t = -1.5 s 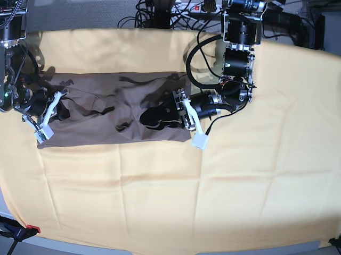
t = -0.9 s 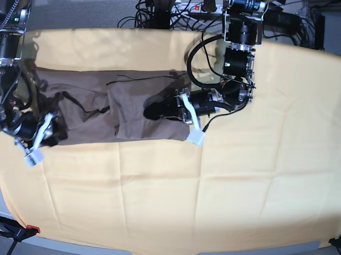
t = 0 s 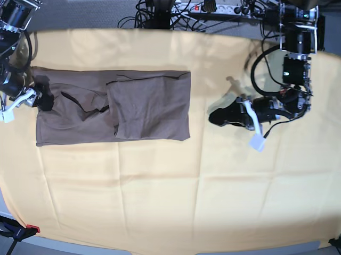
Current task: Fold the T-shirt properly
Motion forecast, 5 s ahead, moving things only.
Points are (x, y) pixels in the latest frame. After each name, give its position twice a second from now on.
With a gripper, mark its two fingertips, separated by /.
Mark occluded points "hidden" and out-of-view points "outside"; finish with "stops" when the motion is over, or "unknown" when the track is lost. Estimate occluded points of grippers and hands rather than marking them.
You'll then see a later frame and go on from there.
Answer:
brown T-shirt: (112, 106) (113, 105) (113, 105) (119, 104) (132, 105) (145, 105) (152, 106) (156, 107) (157, 107) (158, 107) (160, 109)
robot's left gripper: (211, 120)/(211, 119) (228, 120)/(228, 120) (229, 121)/(229, 121) (251, 137)/(251, 137) (251, 130)/(250, 130) (250, 127)/(250, 127) (250, 127)/(250, 127) (250, 124)/(250, 124) (251, 122)/(251, 122) (251, 123)/(251, 123) (251, 125)/(251, 125)
robot's right gripper: (51, 111)/(40, 108) (71, 104)/(63, 103) (68, 104)/(68, 104) (63, 119)/(61, 119) (109, 120)/(108, 121) (168, 114)/(167, 115) (191, 98)/(176, 119) (201, 96)/(187, 119) (201, 86)/(189, 110) (174, 73)/(162, 97) (185, 95)/(184, 98)

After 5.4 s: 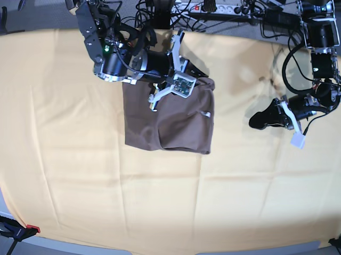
brown T-shirt: (168, 112) (168, 106) (168, 106) (168, 105) (169, 105) (171, 104) (171, 104) (171, 104) (170, 104) (168, 106) (165, 113)
robot's left gripper: (251, 125)/(251, 125) (251, 125)/(251, 125) (251, 125)/(251, 125) (251, 125)/(251, 125) (250, 125)/(249, 125) (248, 128)/(248, 128) (218, 103)/(218, 103) (185, 61)/(185, 61) (185, 61)/(185, 60) (188, 70)/(188, 70) (200, 107)/(200, 107)
robot's right gripper: (211, 78)/(209, 83) (224, 85)/(217, 106) (194, 141)/(183, 158) (191, 136)/(182, 149) (197, 143)/(196, 144) (212, 147)/(201, 163) (171, 166)/(171, 166) (154, 149)/(154, 150) (155, 141)/(155, 142) (149, 132)/(148, 132) (143, 114)/(142, 114)

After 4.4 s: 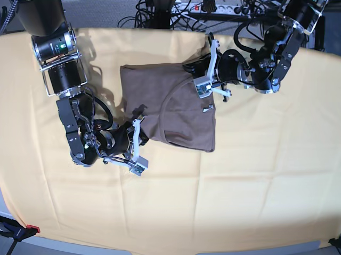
brown T-shirt: (169, 105) (166, 112) (163, 118) (160, 125) stops
robot's left gripper: (187, 68)/(187, 68) (197, 97)/(197, 97) (194, 137)/(194, 137) (198, 155)/(198, 155) (210, 149)/(210, 149) (205, 119)/(205, 119) (230, 95)/(230, 95) (249, 32)/(249, 31) (244, 3)/(244, 3) outside (228, 0)/(228, 0)
robot's right gripper: (151, 135)/(151, 136) (142, 118)/(142, 119) (142, 104)/(142, 104) (110, 100)/(110, 101) (99, 133)/(99, 134) (41, 134)/(40, 134) (25, 81)/(24, 82) (37, 23)/(36, 23) outside outside outside

